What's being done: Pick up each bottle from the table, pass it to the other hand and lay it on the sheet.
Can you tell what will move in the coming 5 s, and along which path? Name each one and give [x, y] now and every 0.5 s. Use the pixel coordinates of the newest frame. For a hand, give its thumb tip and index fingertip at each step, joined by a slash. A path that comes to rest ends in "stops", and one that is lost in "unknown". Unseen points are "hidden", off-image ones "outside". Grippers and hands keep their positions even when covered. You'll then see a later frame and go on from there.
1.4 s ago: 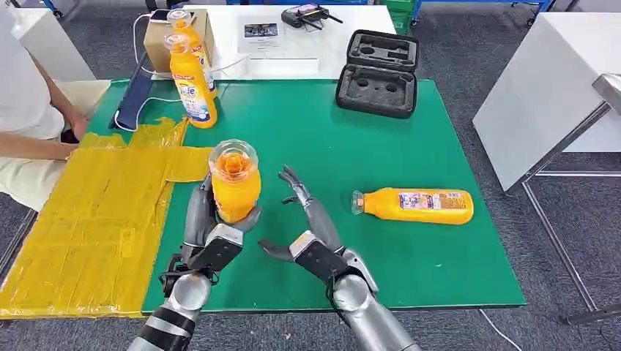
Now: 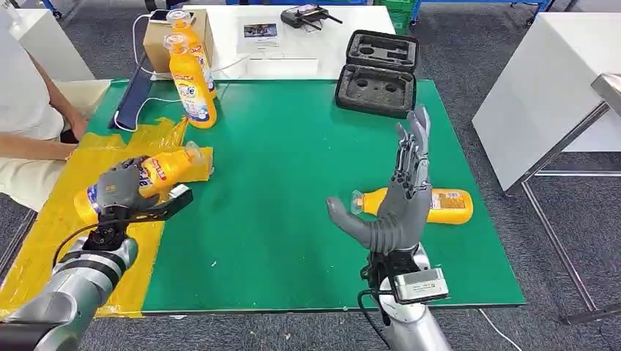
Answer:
orange detergent bottle: [142, 182] [142, 190] [143, 198] [144, 207] [142, 206] [148, 165] [160, 98] [164, 71] stops
left robot hand: [158, 198]/[146, 157] [168, 206]/[155, 161] [177, 213]/[164, 165] [186, 221]/[173, 170] [192, 200]/[167, 148] [204, 193]/[179, 145] [220, 194]/[203, 154] [232, 196]/[219, 158] [237, 195]/[224, 155] stops
right robot hand: [330, 201]/[399, 124] [317, 204]/[381, 125] [303, 208]/[364, 125] [290, 211]/[346, 126] [292, 212]/[344, 131] [315, 204]/[351, 133] [353, 191]/[365, 134] [373, 188]/[379, 140] [396, 203]/[394, 156] [415, 216]/[407, 167] [427, 221]/[418, 173]
person's right hand: [82, 146]/[87, 153] [82, 147]/[87, 154] [82, 147]/[87, 154] [82, 147]/[87, 154] [112, 171]/[118, 185] [135, 149]/[146, 162] [153, 96]/[171, 103] [104, 85]/[120, 90] [76, 124]/[85, 130] [82, 147]/[87, 154] [81, 150]/[85, 157]

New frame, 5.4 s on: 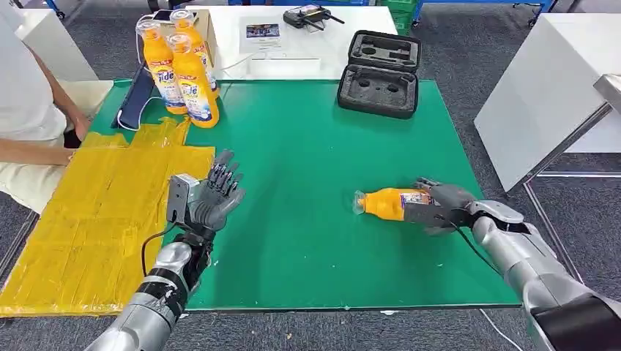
orange detergent bottle: [415, 206] [415, 206] [402, 198] [342, 167] [296, 164] [259, 178] [247, 182] [250, 187] [254, 192] [254, 193] [240, 188]
left robot hand: [243, 192]/[230, 150] [244, 192]/[233, 152] [244, 194]/[232, 154] [260, 202]/[248, 159] [271, 206]/[258, 159] [280, 206]/[265, 157] [278, 204]/[263, 155] [274, 202]/[260, 154] [272, 200]/[260, 161] [272, 199]/[263, 170] [262, 196]/[230, 173]
right robot hand: [425, 230]/[414, 184] [423, 227]/[415, 183] [408, 219]/[409, 182] [358, 203]/[362, 156] [318, 205]/[321, 155] [285, 218]/[285, 171] [274, 222]/[273, 175] [275, 224]/[275, 180] [278, 225]/[278, 183] [278, 226]/[278, 184] [274, 225]/[287, 170]

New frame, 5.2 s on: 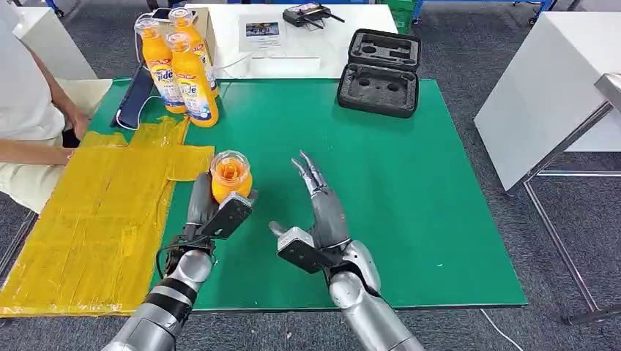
orange detergent bottle: [231, 185] [163, 168] [145, 178] [159, 200] [166, 199] [167, 201] [166, 203] [166, 205] [166, 206] [166, 208] [163, 173]
left robot hand: [255, 193]/[208, 175] [202, 192]/[172, 148] [180, 204]/[166, 155] [183, 220]/[179, 177] [195, 216]/[179, 169] [207, 222]/[188, 173] [220, 230]/[198, 180] [232, 238]/[208, 187] [220, 245]/[203, 198] [210, 245]/[195, 201] [212, 233]/[195, 188]
right robot hand: [271, 225]/[293, 160] [285, 211]/[335, 138] [284, 211]/[339, 132] [274, 219]/[322, 136] [270, 221]/[314, 138] [286, 229]/[329, 152] [308, 239]/[351, 168] [330, 248]/[372, 185] [343, 246]/[383, 191] [344, 244]/[384, 193] [338, 239]/[377, 186]
person's right hand: [81, 150]/[85, 157] [81, 150]/[85, 156] [81, 149]/[85, 156] [81, 149]/[85, 156] [81, 149]/[85, 156] [81, 149]/[85, 156] [81, 149]/[85, 156] [81, 149]/[85, 156] [87, 133]/[94, 142] [120, 165]/[123, 181] [147, 166]/[151, 184]

